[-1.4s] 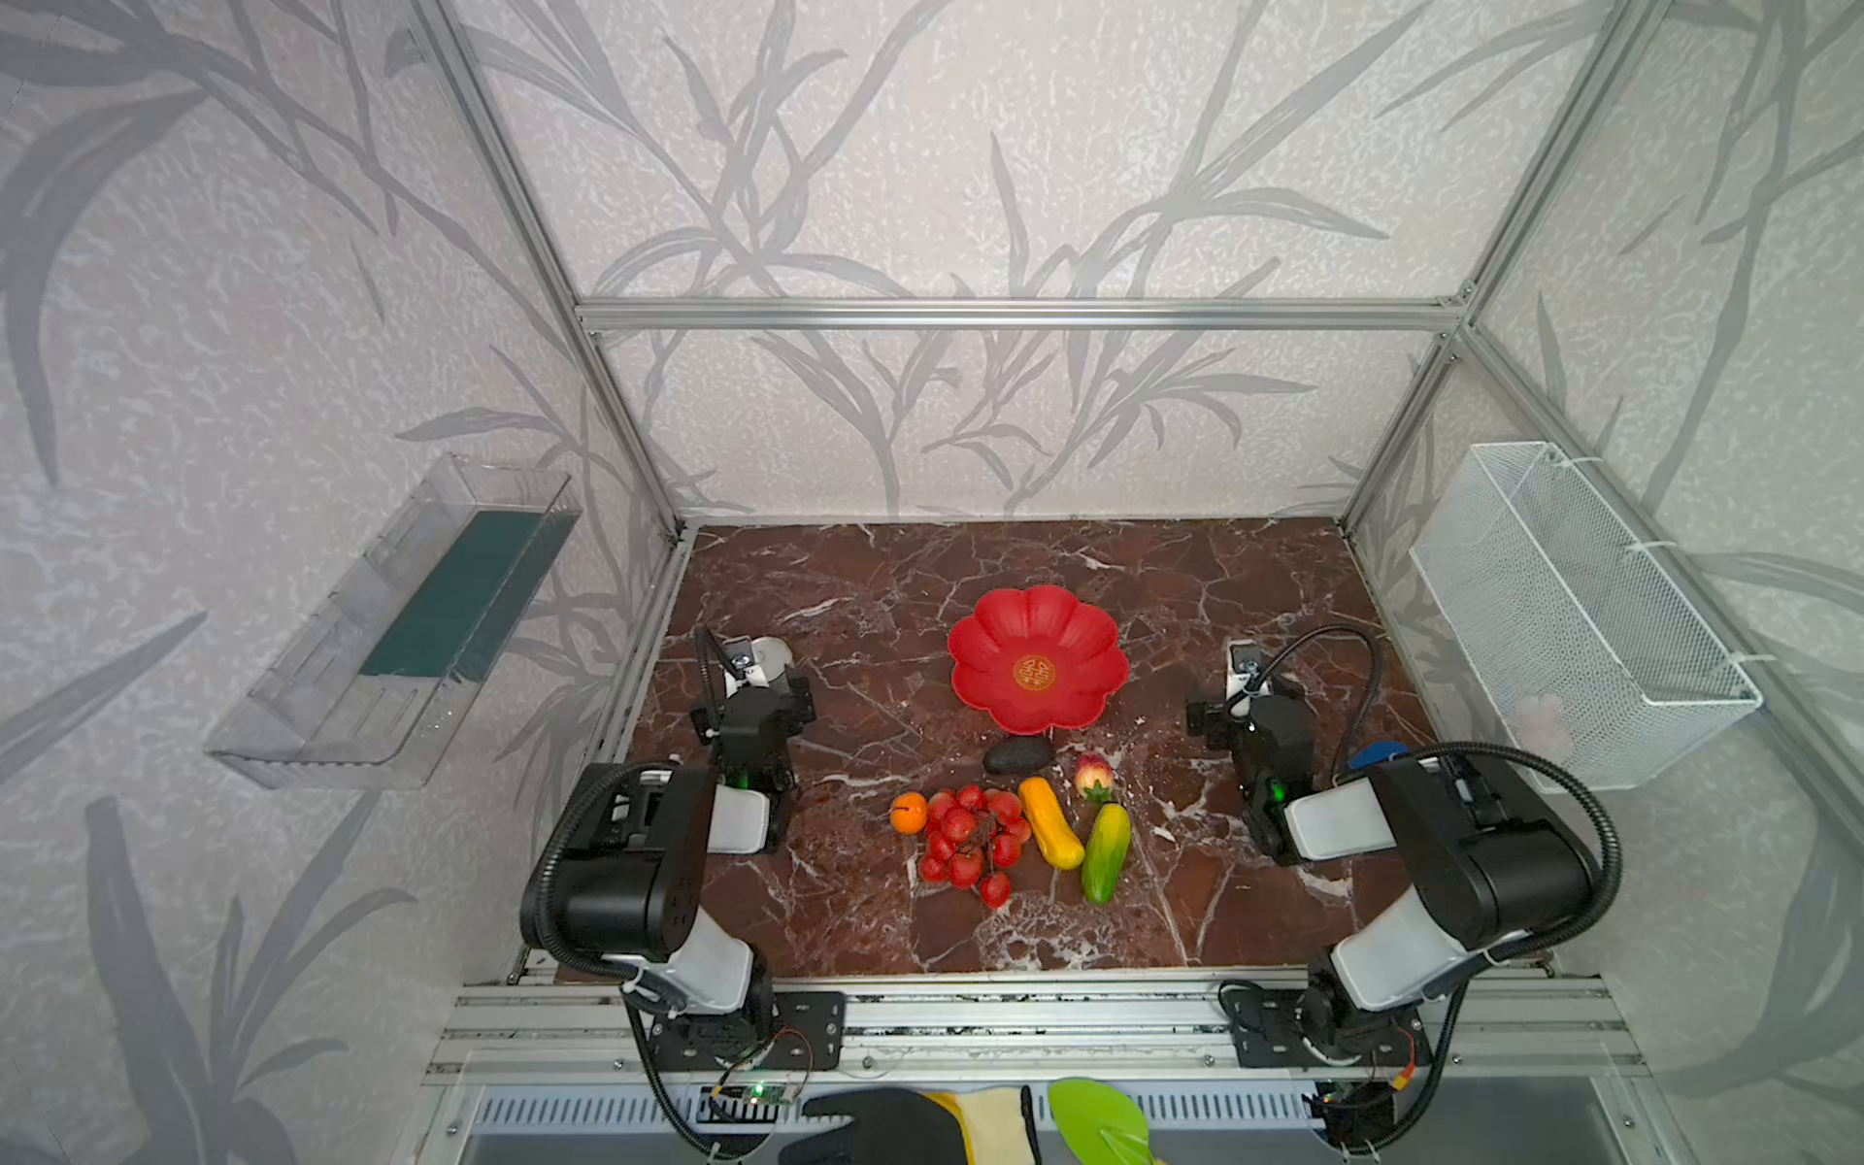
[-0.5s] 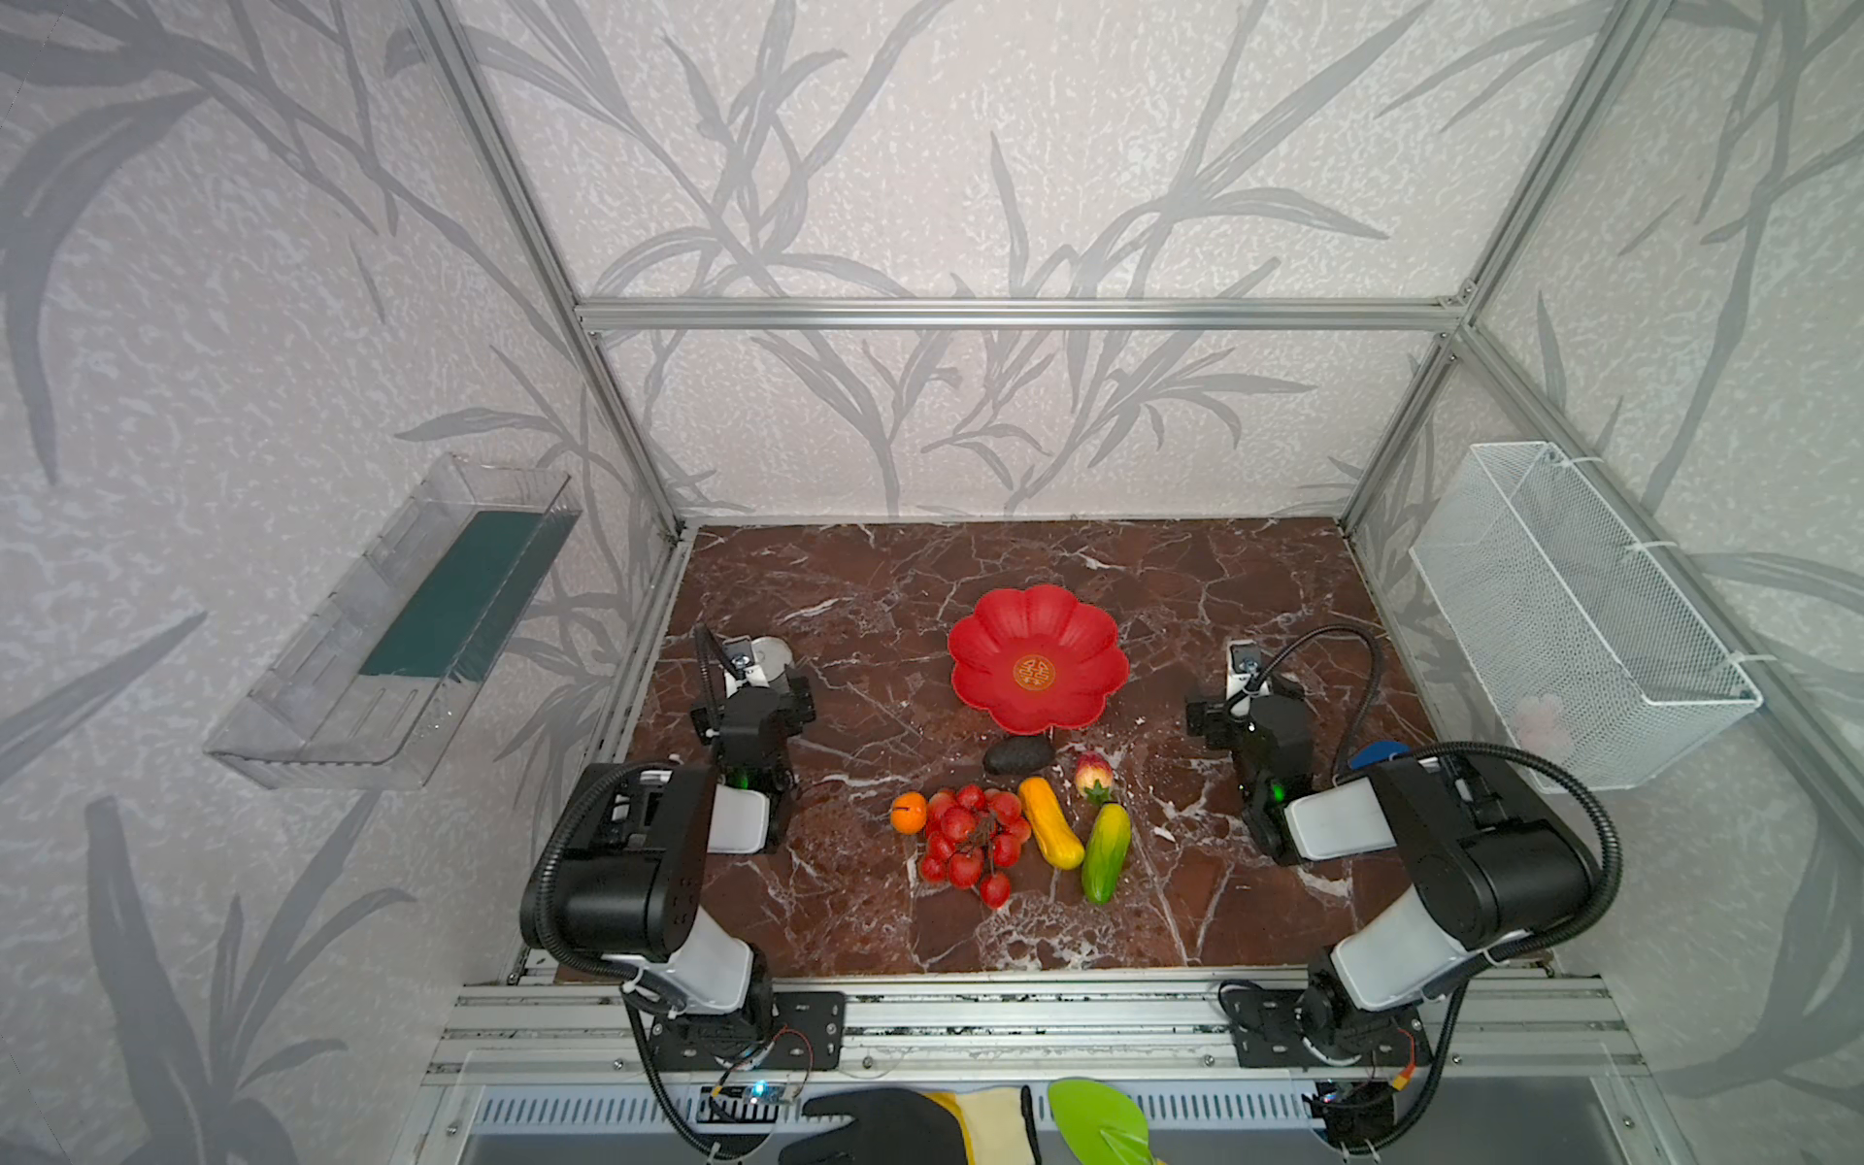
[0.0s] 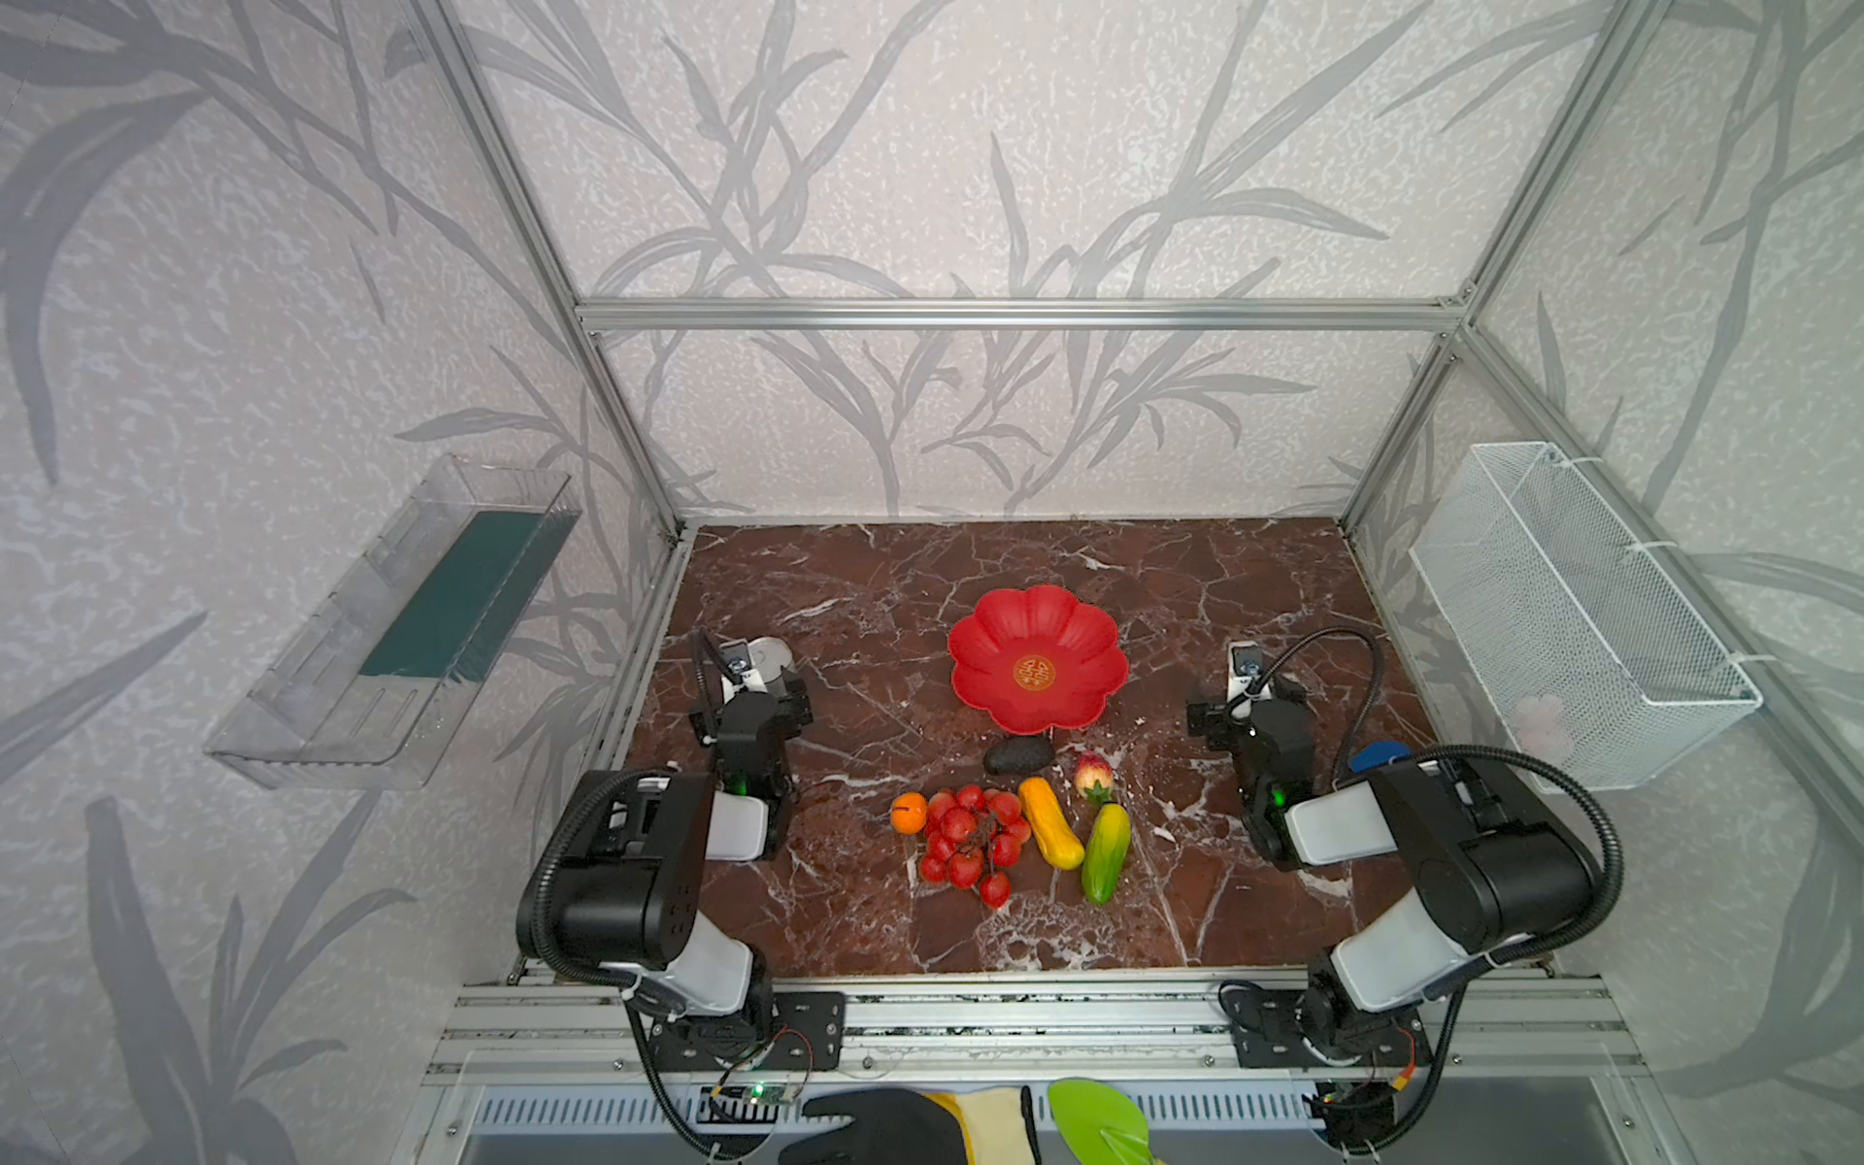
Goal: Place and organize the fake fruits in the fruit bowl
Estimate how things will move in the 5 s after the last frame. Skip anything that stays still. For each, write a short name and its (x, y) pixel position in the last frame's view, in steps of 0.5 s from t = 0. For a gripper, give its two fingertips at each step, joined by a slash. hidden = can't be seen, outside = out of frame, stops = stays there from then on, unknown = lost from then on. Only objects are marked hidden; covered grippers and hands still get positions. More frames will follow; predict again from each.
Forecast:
green-yellow fake mango: (1107, 850) (1107, 850) (1107, 850) (1114, 847) (1125, 841) (1100, 746) (1054, 674) (1026, 659) stops
robot's left gripper: (714, 686)/(782, 669) (696, 644)/(767, 617) (735, 672)/(797, 645) (758, 671)/(815, 645) (744, 678)/(802, 650) (743, 710)/(799, 678) (728, 727)/(787, 695) (759, 730)/(814, 703) (840, 755)/(894, 740) (878, 797)/(927, 782) (896, 819)/(933, 808)
robot's right gripper: (1200, 675)/(1271, 670) (1213, 573)/(1292, 574) (1125, 696)/(1178, 695) (1079, 836)/(1133, 833) (1087, 840)/(1123, 841) (1092, 716)/(1121, 712) (1025, 645)/(1051, 640) (1001, 649)/(1047, 639) (1049, 605)/(1113, 596) (1071, 651)/(1136, 643) (1085, 657)/(1148, 653)

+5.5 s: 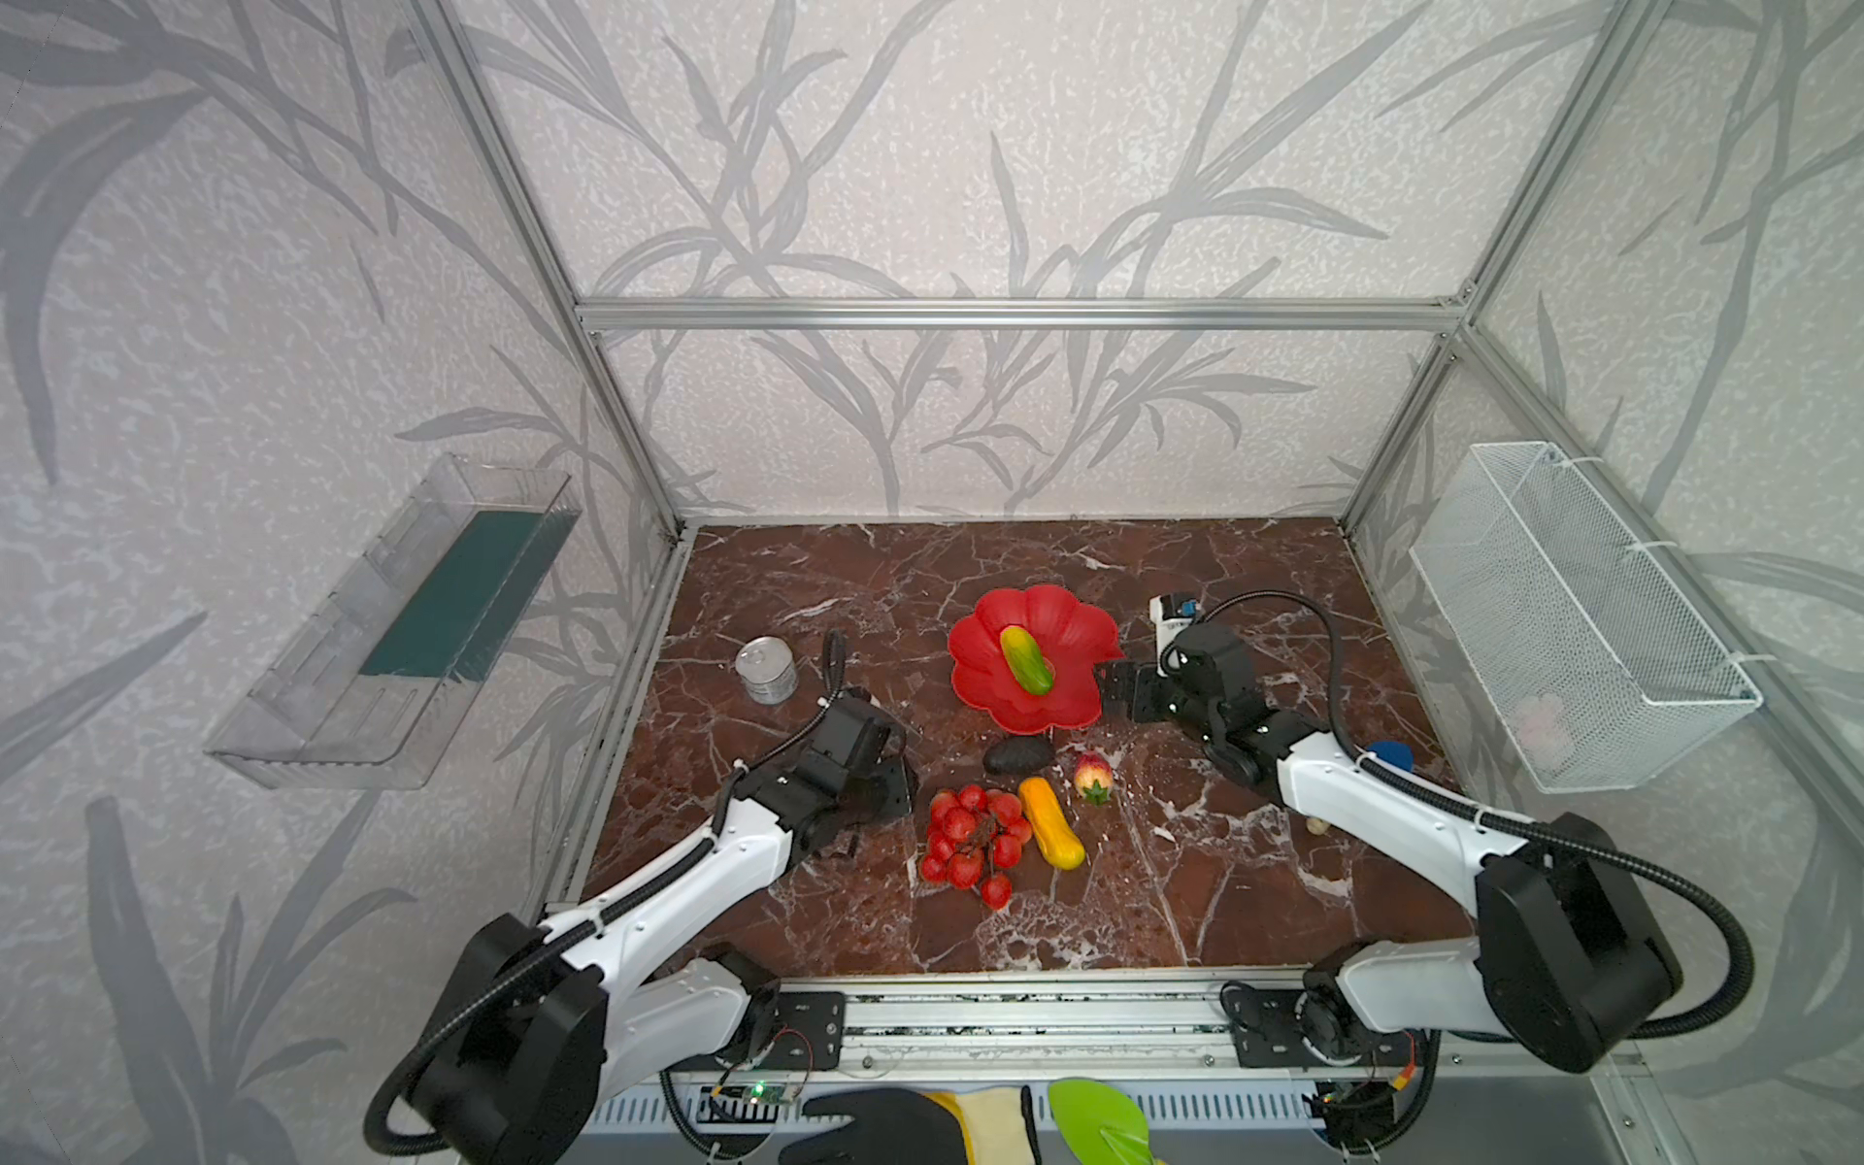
red-yellow fruit with green leaves: (1092, 778) (1092, 778) (1092, 778) (1092, 778) (1101, 780) (1089, 704) (1070, 657) stops
robot's left gripper: (891, 789)/(919, 783) (962, 663)/(988, 664) (992, 661)/(1016, 662) (990, 658)/(1033, 656) (934, 588)/(991, 592) (890, 676)/(948, 679) (926, 717)/(977, 725) (974, 731)/(1019, 753) (989, 739)/(1029, 761) (1003, 753)/(1023, 765) (996, 752)/(1014, 765)
robot's right gripper: (1096, 661)/(1159, 659) (1090, 677)/(1152, 674) (1099, 719)/(1155, 717) (1080, 750)/(1130, 746) (1069, 781)/(1100, 778) (1081, 691)/(1112, 685) (1041, 645)/(1073, 641) (1057, 623)/(1108, 618) (1109, 663)/(1166, 660) stops

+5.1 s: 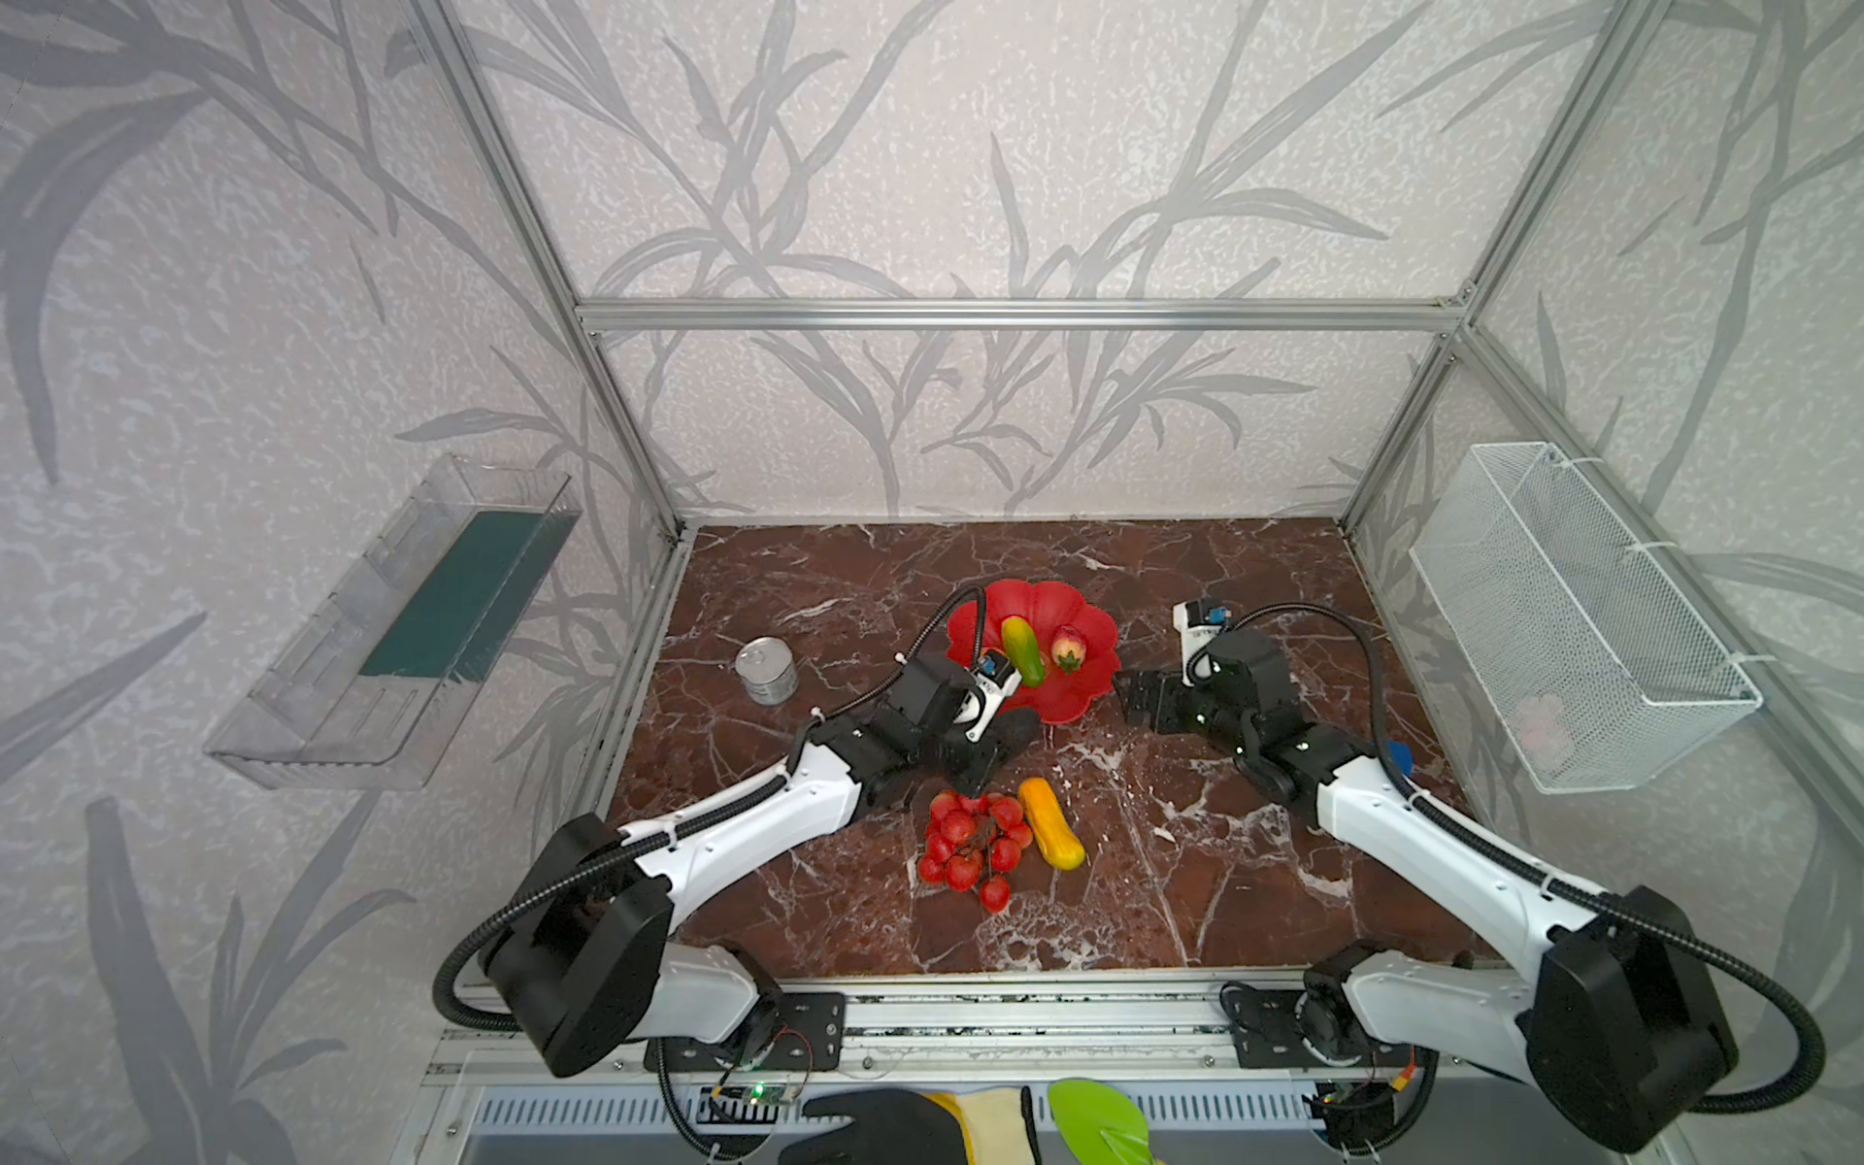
dark fake avocado: (1008, 737) (1048, 676) stops
long yellow fake fruit: (1051, 821) (1051, 821) (1051, 821) (1051, 821) (1057, 793) (1070, 722) (1067, 656) (1049, 626) stops
robot's left gripper: (996, 740)/(1014, 753) (1038, 677)/(1054, 688) (1025, 664)/(1060, 683) (941, 586)/(999, 603) (825, 658)/(888, 653) (820, 667)/(882, 660) (843, 675)/(902, 675) (884, 714)/(930, 725) (939, 761)/(977, 783) (976, 806)/(1007, 833) (997, 817)/(1010, 828)
robot's right gripper: (1115, 670)/(1172, 669) (1113, 718)/(1167, 718) (1103, 751)/(1155, 748) (1043, 816)/(1091, 800) (1027, 815)/(1062, 804) (1053, 755)/(1075, 747) (1059, 606)/(1081, 602) (1022, 604)/(1052, 600) (1049, 574)/(1103, 571) (1080, 632)/(1139, 632) (1091, 637)/(1151, 638)

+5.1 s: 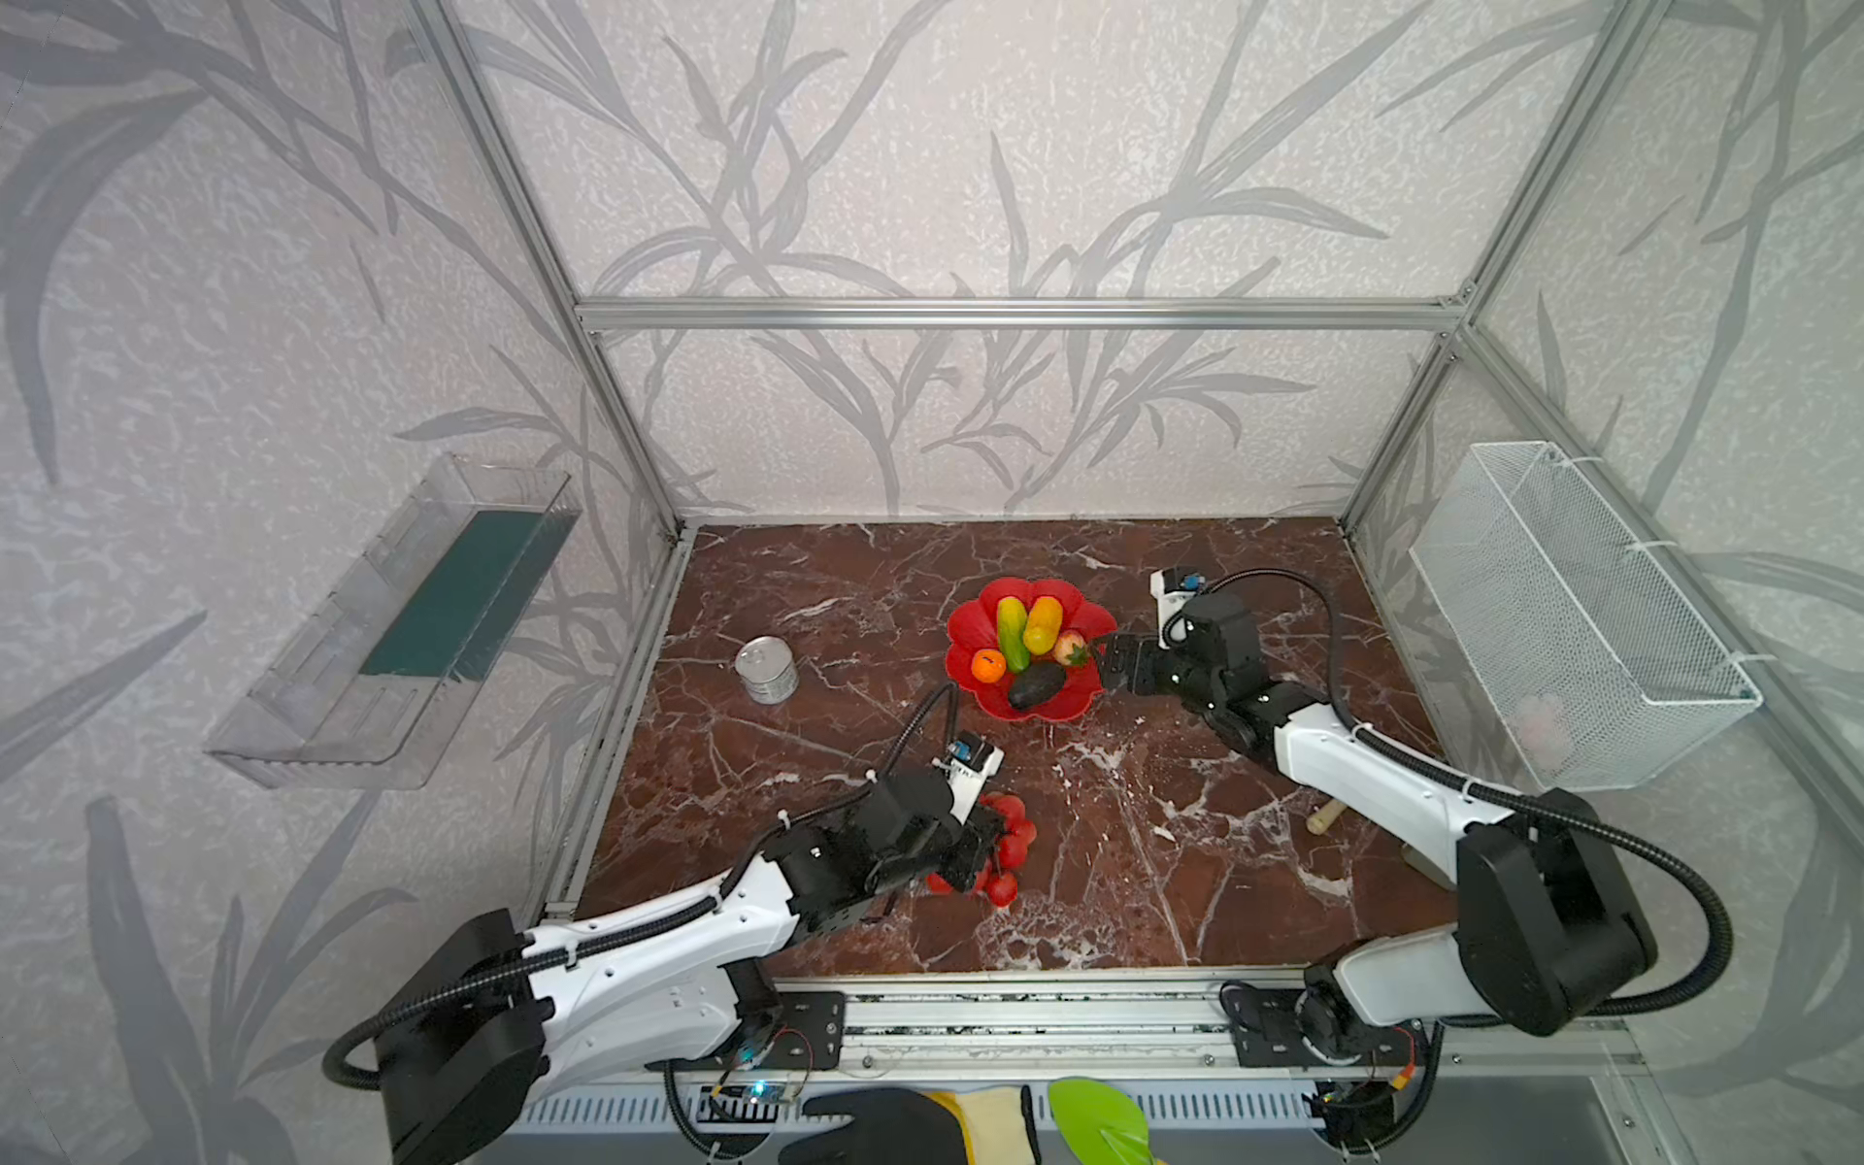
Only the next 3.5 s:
bunch of red fake fruits: (984, 848) (1009, 804) (1039, 687) (1054, 652) stops
robot's left gripper: (999, 817)/(1008, 824) (1009, 773)/(1011, 774) (1048, 636)/(1050, 637) (1037, 610)/(1039, 611) (1006, 571)/(1058, 590) (807, 610)/(887, 615) (730, 710)/(802, 699) (719, 684)/(789, 668)
robot's right gripper: (1091, 637)/(1151, 638) (1110, 649)/(1171, 651) (1157, 654)/(1220, 658) (1185, 654)/(1249, 662) (1186, 654)/(1250, 663) (1199, 689)/(1268, 690) (1200, 675)/(1270, 671) (1197, 674)/(1266, 668)

